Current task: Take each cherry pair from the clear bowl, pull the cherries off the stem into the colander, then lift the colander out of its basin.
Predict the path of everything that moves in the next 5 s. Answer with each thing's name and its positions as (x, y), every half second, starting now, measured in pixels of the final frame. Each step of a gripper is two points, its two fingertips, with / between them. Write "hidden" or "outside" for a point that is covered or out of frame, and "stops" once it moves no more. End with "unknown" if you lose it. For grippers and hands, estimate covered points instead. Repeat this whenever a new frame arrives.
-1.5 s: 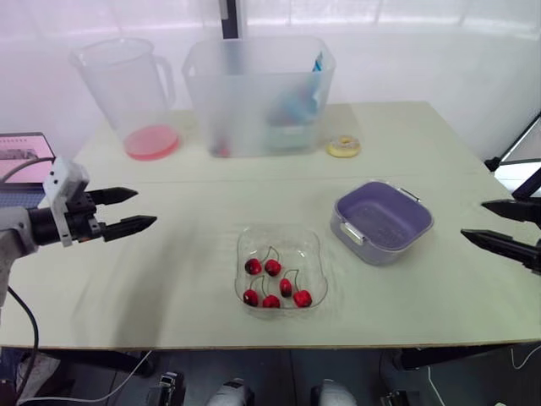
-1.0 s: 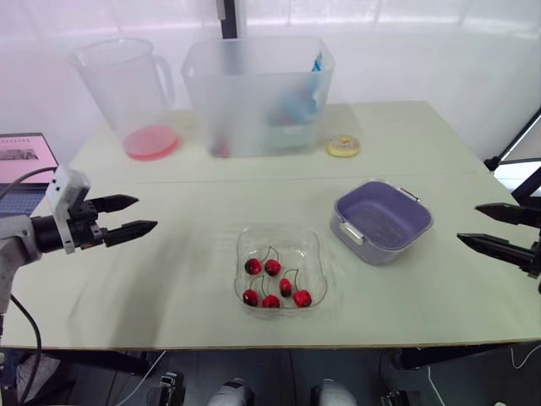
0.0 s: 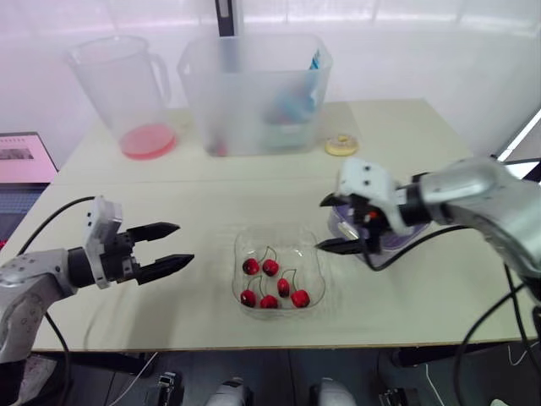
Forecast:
red cherry: (270, 267) (266, 267) (263, 267) (261, 253) (260, 228) (258, 204) (256, 193) (253, 192) (252, 193) (256, 203) (260, 214)
dark red cherry: (250, 266) (246, 267) (242, 267) (240, 254) (239, 232) (238, 210) (236, 202) (235, 202) (234, 204) (236, 214) (239, 223)
green forked cherry stem: (268, 254) hidden hidden hidden hidden (249, 180) (248, 180) (247, 178) (247, 179) (251, 188) (255, 197)
left gripper: (180, 227)/(194, 256) (180, 230)/(194, 260) (180, 233)/(194, 263) (193, 220)/(209, 245) (215, 195)/(233, 213) (237, 171)/(257, 180) (247, 161)/(263, 166) (249, 161)/(257, 165) (252, 163)/(253, 165) (257, 172)/(259, 174) (263, 181)/(264, 183)
right gripper: (320, 205)/(315, 246) (296, 228)/(291, 260) (273, 251)/(267, 274) (262, 244)/(258, 265) (259, 218)/(259, 239) (256, 192)/(260, 213) (252, 181)/(258, 203) (249, 181)/(255, 202) (248, 181)/(254, 202) (260, 184)/(259, 208) (271, 186)/(264, 213)

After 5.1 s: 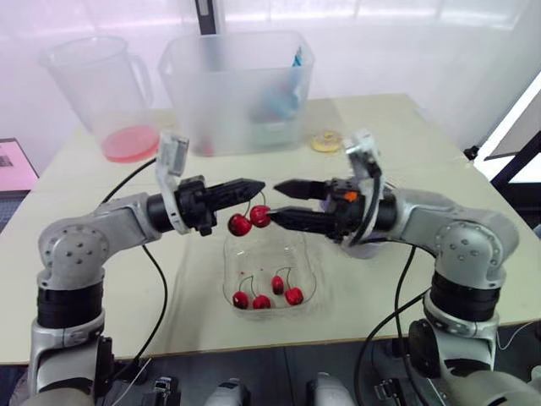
red cherry: (260, 216) (263, 215) (275, 214) (300, 210) (325, 207) (356, 208) (352, 210) hidden hidden hidden hidden
dark red cherry: (239, 225) (241, 224) (243, 225) (244, 227) (244, 228) (234, 226) (233, 221) (237, 214) (242, 204) (248, 198) (252, 202)
green forked cherry stem: (256, 199) (259, 199) (260, 200) (257, 204) (255, 207) (247, 204) (244, 199) (249, 192) (258, 184) (265, 177) (265, 180)
left gripper: (264, 183)/(265, 185) (266, 183)/(268, 185) (267, 183)/(269, 186) (268, 185)/(269, 187) (268, 186)/(270, 189) (258, 184)/(259, 186) (256, 178)/(256, 181) (260, 170)/(261, 173) (268, 161)/(269, 163) (274, 154)/(276, 156) (275, 157)/(277, 159)
right gripper: (273, 187)/(265, 214) (270, 199)/(258, 220) (276, 206)/(264, 221) (298, 204)/(289, 217) (319, 203)/(314, 212) (353, 202)/(348, 214) (370, 187)/(358, 206) (340, 183)/(328, 201) (282, 188)/(274, 200) (237, 193)/(232, 200) (241, 198)/(237, 204)

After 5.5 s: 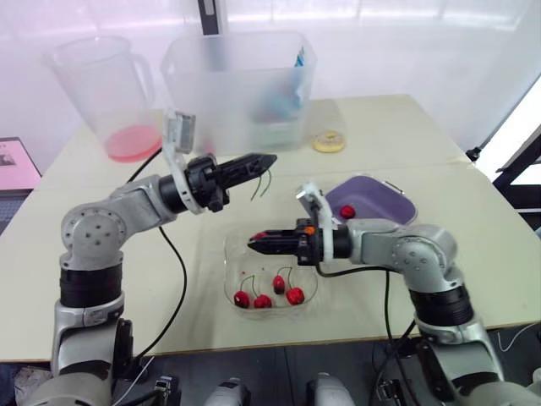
dark red cherry: (261, 240) (387, 193) (356, 229) (355, 231) (355, 231) hidden hidden (352, 230) hidden hidden hidden
green forked cherry stem: (262, 184) (251, 186) (249, 192) (225, 207) (148, 254) (134, 264) (135, 263) (132, 265) hidden hidden hidden
left gripper: (276, 156)/(277, 158) (263, 160)/(265, 162) (261, 167)/(263, 170) (235, 183)/(237, 186) (154, 236)/(156, 239) (135, 236)/(138, 239) (107, 186)/(111, 189) (208, 208)/(214, 227) (219, 220)/(229, 243) (208, 229)/(222, 256) (209, 230)/(223, 257)
right gripper: (253, 238)/(247, 244) (381, 189)/(376, 196) (367, 199)/(351, 222) (352, 168)/(345, 194) (323, 182)/(326, 213) (324, 193)/(328, 228) (327, 191)/(329, 225) (329, 207)/(323, 248) (312, 228)/(304, 261) (287, 260)/(282, 284) (283, 268)/(280, 286)

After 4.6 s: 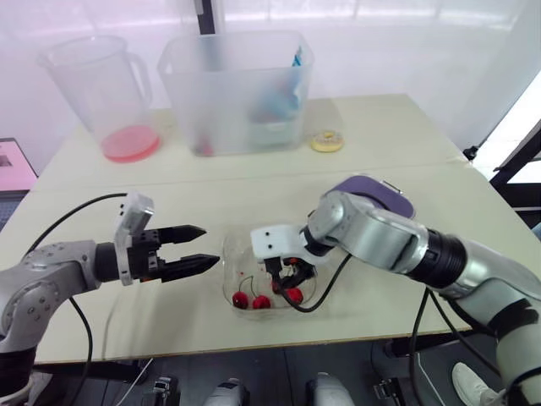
oval red cherry: (277, 285) (281, 278) hidden hidden hidden (255, 261) hidden hidden hidden (243, 230) (250, 242)
round red cherry: (293, 296) (295, 292) (294, 289) (282, 282) (271, 277) (265, 276) (266, 275) (266, 268) (264, 257) (261, 246) (266, 255)
green forked cherry stem: hidden hidden hidden hidden hidden (265, 256) hidden hidden hidden (254, 218) (261, 231)
left gripper: (206, 231)/(221, 258) (210, 230)/(223, 257) (213, 231)/(226, 258) (214, 231)/(227, 260) (216, 232)/(229, 261) (219, 233)/(231, 262) (218, 235)/(230, 264) (226, 226)/(235, 250) (238, 210)/(245, 225) (251, 194)/(255, 200) (244, 181)/(247, 184)
right gripper: (281, 266)/(277, 288) (283, 268)/(280, 285) (283, 268)/(281, 283) (273, 266)/(274, 280) (272, 261)/(274, 281) (281, 255)/(281, 287) (274, 263)/(274, 294) (267, 260)/(268, 286) (261, 250)/(264, 269) (254, 240)/(260, 251) (258, 249)/(265, 257)

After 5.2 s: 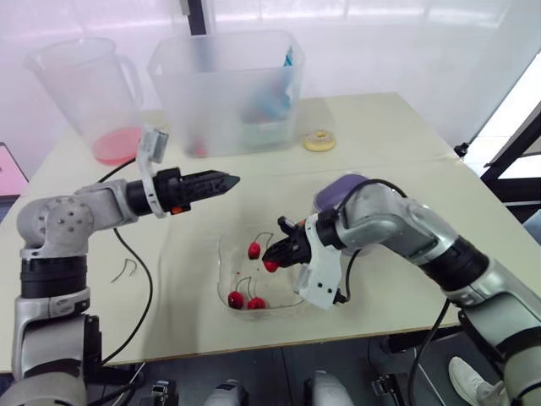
oval red cherry: (254, 250) (253, 266) (262, 265) (260, 265) (262, 268) (263, 268) (262, 268) (262, 268) (263, 268) (273, 227) (269, 168)
round red cherry: (270, 263) (270, 273) (272, 280) (269, 280) (272, 283) (274, 283) (274, 282) (274, 282) (276, 281) (289, 238) (287, 176)
green forked cherry stem: (265, 239) (260, 254) (276, 261) (274, 261) (275, 263) (276, 262) (275, 262) (275, 262) (276, 262) hidden (277, 151)
clear plastic bowl: (265, 271) (265, 271) (268, 272) (268, 272) (273, 275) (276, 276) (276, 277) (276, 277) (282, 278) stops
left gripper: (237, 177)/(240, 179) (197, 229)/(205, 260) (196, 237)/(205, 270) (211, 234)/(215, 266) (208, 232)/(210, 265) (207, 231)/(210, 264) (207, 233)/(211, 265) (207, 233)/(212, 266) (209, 232)/(214, 265) (218, 213)/(225, 243) (237, 160)/(249, 179)
right gripper: (262, 257)/(270, 265) (262, 268)/(271, 274) (254, 252)/(290, 260) (270, 215)/(267, 253) (274, 248)/(260, 278) (275, 247)/(258, 275) (278, 259)/(263, 289) (278, 269)/(267, 291) (278, 272)/(270, 287) (289, 230)/(284, 244) (282, 166)/(284, 184)

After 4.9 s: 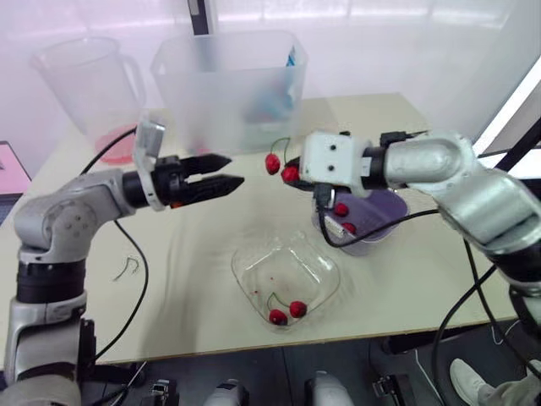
oval red cherry: (272, 163) (254, 185) (256, 215) (261, 217) (258, 218) (255, 217) (254, 215) (256, 221) (257, 224) (258, 226) (259, 228)
round red cherry: (291, 174) (273, 183) (275, 210) (281, 214) (277, 215) (274, 213) (273, 211) (278, 218) (279, 223) (280, 225) (283, 229)
green forked cherry stem: (282, 147) (258, 167) (260, 199) (264, 202) (261, 203) (258, 202) (258, 200) (261, 206) (262, 210) (263, 211) (265, 214)
left gripper: (232, 160)/(245, 179) (255, 162)/(266, 178) (270, 177)/(281, 192) (269, 193)/(276, 205) (272, 196)/(276, 203) (273, 196)/(275, 199) (271, 193)/(272, 195) (274, 199)/(275, 201) (276, 202)/(277, 204) (276, 203)/(277, 206) (278, 206)/(279, 208)
right gripper: (287, 164)/(287, 182) (265, 175)/(272, 193) (267, 202)/(276, 218) (273, 207)/(281, 222) (269, 208)/(278, 224) (269, 205)/(281, 230) (277, 199)/(289, 239) (288, 200)/(282, 232) (276, 211)/(272, 233) (271, 216)/(268, 234) (275, 221)/(272, 236)

